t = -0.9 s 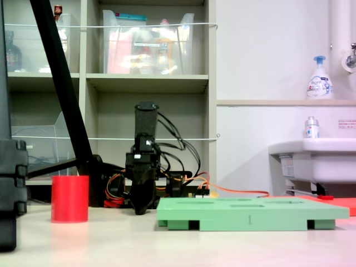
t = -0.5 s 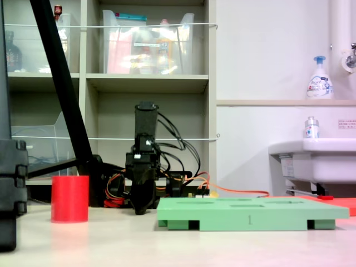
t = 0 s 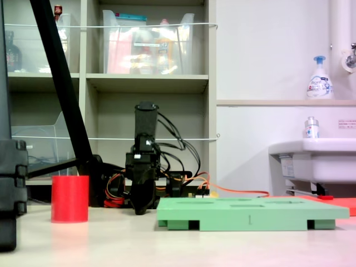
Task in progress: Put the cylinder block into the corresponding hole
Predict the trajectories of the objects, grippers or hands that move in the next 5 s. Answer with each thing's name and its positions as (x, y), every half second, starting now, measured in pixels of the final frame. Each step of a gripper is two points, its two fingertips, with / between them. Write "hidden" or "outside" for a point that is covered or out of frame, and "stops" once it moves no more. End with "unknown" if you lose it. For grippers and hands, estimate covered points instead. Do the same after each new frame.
red cylinder block: (70, 199) (70, 199) (70, 199) (70, 199) (70, 199) (70, 199) (72, 200) (108, 190) (151, 177) (195, 164) (197, 180)
black robot gripper: (140, 214)/(140, 212) (144, 181)/(139, 177) (131, 164)/(85, 170) (103, 170)/(60, 172) (87, 183)/(49, 186) (82, 188)/(49, 190) (83, 189)/(56, 189) (121, 179)/(91, 180) (169, 166)/(133, 169) (216, 153)/(174, 157) (219, 170)/(176, 173)

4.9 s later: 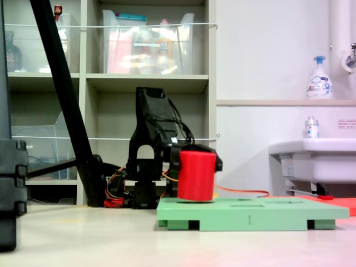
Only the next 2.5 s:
red cylinder block: (197, 176) (196, 196) (195, 200) stops
black robot gripper: (219, 166)/(176, 169) (218, 188)/(175, 189) (212, 181)/(155, 174) (169, 204)/(152, 200) (150, 214)/(150, 211) (149, 214)/(149, 211)

